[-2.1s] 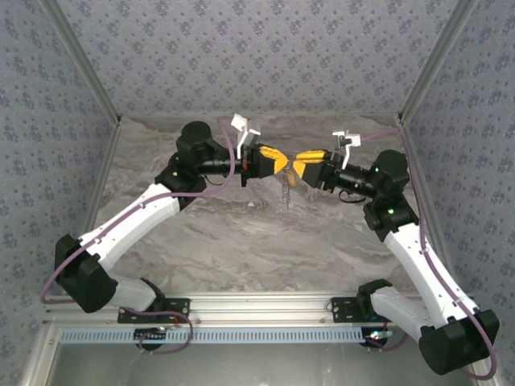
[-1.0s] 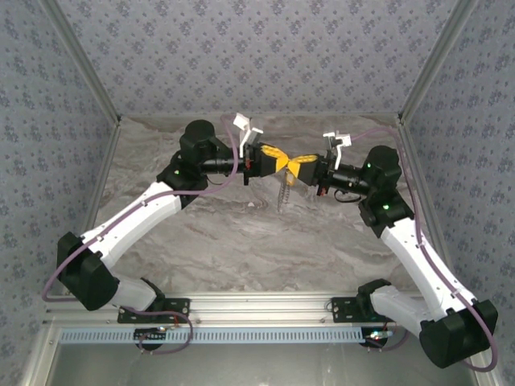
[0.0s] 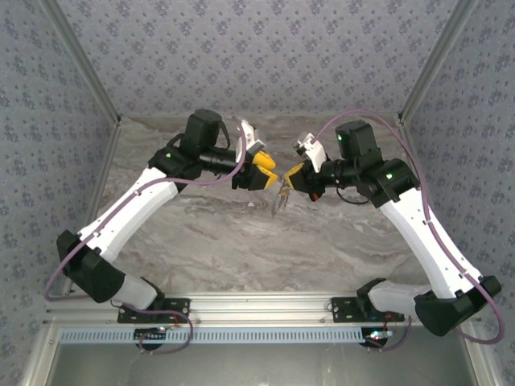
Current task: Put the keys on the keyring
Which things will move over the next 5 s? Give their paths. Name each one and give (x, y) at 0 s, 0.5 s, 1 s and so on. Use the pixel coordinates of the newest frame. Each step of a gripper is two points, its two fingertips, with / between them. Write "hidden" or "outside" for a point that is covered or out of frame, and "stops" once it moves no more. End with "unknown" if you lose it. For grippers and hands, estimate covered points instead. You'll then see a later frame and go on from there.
metal keyring plate with small rings: (280, 198) (276, 202) (276, 201) (281, 196) (286, 191) (278, 188) (277, 185) (278, 183) (278, 184) (274, 183) (273, 182)
key with yellow tag: (286, 186) (283, 189) (283, 189) (286, 184) (288, 179) (285, 170) stops
robot's left gripper: (274, 167)/(276, 178) (277, 170)/(278, 180) (281, 174)/(282, 181) (283, 177)/(283, 177) (284, 170)/(284, 170) (281, 161)/(281, 161) (281, 160)/(281, 160) (281, 160)/(281, 160) (281, 158)/(281, 158) stops
robot's right gripper: (286, 179)/(287, 178) (285, 180)/(285, 179) (283, 179)/(283, 178) (284, 177)/(284, 177) (306, 162)/(313, 155) (305, 154)/(308, 153) (295, 154)/(297, 153) (290, 157)/(291, 157) (290, 159)/(290, 158) (299, 159)/(301, 159) (290, 163)/(291, 160)

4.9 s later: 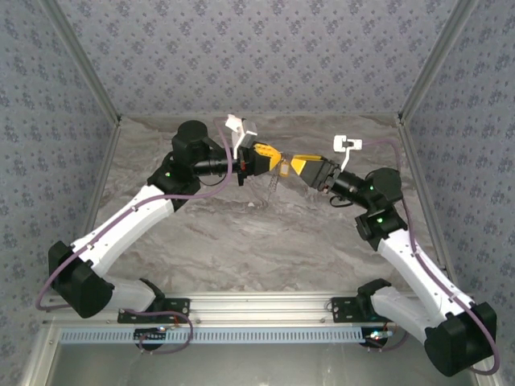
metal keyring plate with small rings: (274, 183) (271, 181) (269, 180) (261, 175) (278, 177) (295, 176) (290, 177) (284, 177) (275, 177) (286, 184) (295, 195)
key with yellow tag: (284, 166) (282, 168) (281, 170) (278, 170) (284, 165) (291, 163) (288, 164) (285, 165) (283, 167) (291, 172) (291, 181)
robot's left gripper: (280, 156)/(280, 156) (280, 155)/(280, 155) (280, 155)/(280, 155) (280, 155)/(280, 155) (279, 152)/(279, 152) (280, 149)/(280, 149) (280, 149)/(280, 149) (281, 149)/(281, 149) (278, 149)/(281, 158) (270, 148)/(274, 161) (278, 162)/(279, 172)
robot's right gripper: (293, 161)/(294, 159) (285, 167)/(285, 167) (280, 169)/(280, 169) (279, 169)/(279, 169) (316, 165)/(318, 163) (302, 151)/(303, 148) (287, 148)/(288, 146) (285, 146)/(285, 146) (291, 147)/(291, 147) (291, 158)/(291, 158) (287, 170)/(287, 169)

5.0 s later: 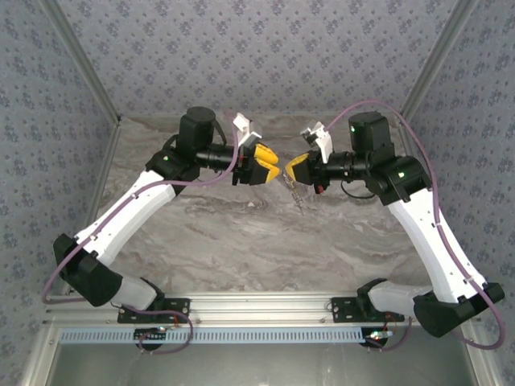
metal keyring plate with small rings: (295, 195) (281, 200) (284, 199) (288, 197) (290, 196) (289, 196) (288, 196) (285, 193) (280, 190) stops
robot's left gripper: (277, 161)/(278, 171) (283, 165)/(284, 175) (284, 169)/(284, 175) (284, 170)/(284, 176) (282, 174)/(282, 182) (283, 171)/(283, 179) (285, 170)/(285, 174) (286, 169)/(286, 169) (287, 164)/(287, 164) (286, 161)/(286, 161) (286, 160)/(286, 160)
robot's right gripper: (287, 169)/(287, 169) (285, 171)/(285, 171) (285, 171)/(285, 170) (284, 170)/(284, 170) (285, 167)/(286, 166) (284, 167)/(284, 166) (284, 168)/(284, 167) (287, 164)/(292, 158) (308, 157)/(315, 154) (289, 170)/(294, 165) (283, 168)/(284, 167)

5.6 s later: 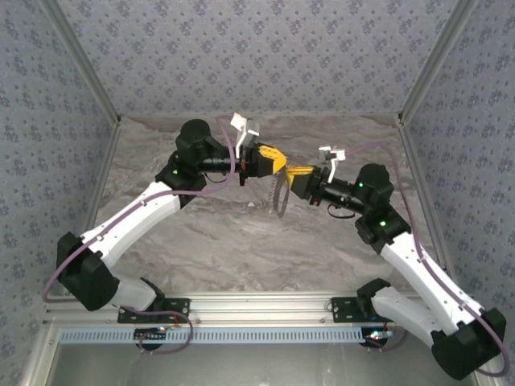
metal keyring plate with small rings: (279, 192) (277, 193) (275, 194) (281, 196) (283, 192) (284, 186) (287, 181) (285, 184) (288, 188) stops
key with yellow tag: (289, 175) (286, 176) (283, 177) (287, 176) (292, 173) (294, 171) (297, 166) (295, 170) (297, 170) stops
robot's right gripper: (285, 176)/(287, 173) (305, 178)/(315, 172) (299, 185)/(312, 177) (288, 187)/(303, 178) (285, 183)/(300, 173) (288, 180)/(300, 171) (291, 179)/(305, 170) (288, 177)/(301, 168) (295, 174)/(296, 174) (298, 178)/(299, 177) (296, 170)/(296, 170)

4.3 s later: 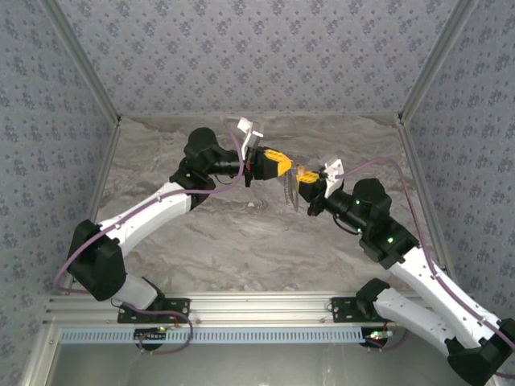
key with yellow tag: (299, 170) (299, 167) (298, 168) (296, 168) (296, 166) (296, 163) (297, 165) (297, 168) (296, 163) (296, 158) (295, 158)
robot's right gripper: (297, 177)/(298, 176) (298, 174)/(299, 174) (294, 169)/(294, 168) (295, 178)/(295, 177) (295, 171)/(295, 171) (293, 167)/(294, 167) (295, 174)/(296, 174) (295, 174)/(295, 174) (294, 171)/(295, 171) (293, 165)/(293, 164) (293, 165)/(293, 164)

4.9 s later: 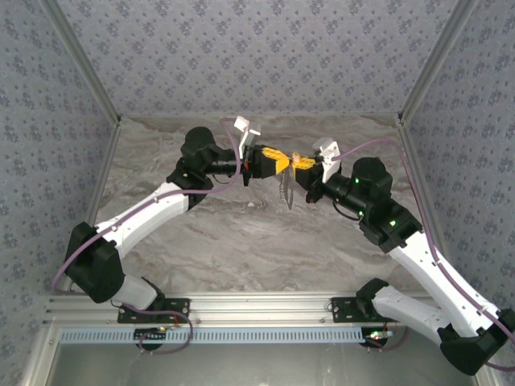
metal keyring plate with small rings: (286, 187) (286, 187) (286, 187) (286, 187) (287, 187) (287, 187) (289, 187) (285, 191) (267, 184) (267, 190) (266, 197)
key with yellow tag: (295, 158) (295, 158) (295, 158) (296, 158) (299, 162) (299, 162) (300, 163) (292, 167) (275, 166) (280, 186) (284, 206)
robot's left gripper: (288, 162)/(288, 162) (288, 162)/(288, 162) (288, 162)/(288, 162) (289, 161)/(289, 161) (289, 162)/(289, 162) (290, 163)/(290, 163) (288, 156)/(289, 162) (254, 145)/(258, 152) (239, 149)/(245, 154) stops
robot's right gripper: (293, 165)/(293, 164) (293, 165)/(293, 164) (293, 164)/(294, 164) (294, 165)/(294, 164) (296, 169)/(296, 168) (297, 168)/(298, 168) (298, 170)/(298, 170) (290, 174)/(291, 174) (274, 172)/(274, 172) (281, 191)/(282, 191) (282, 214)/(282, 214)

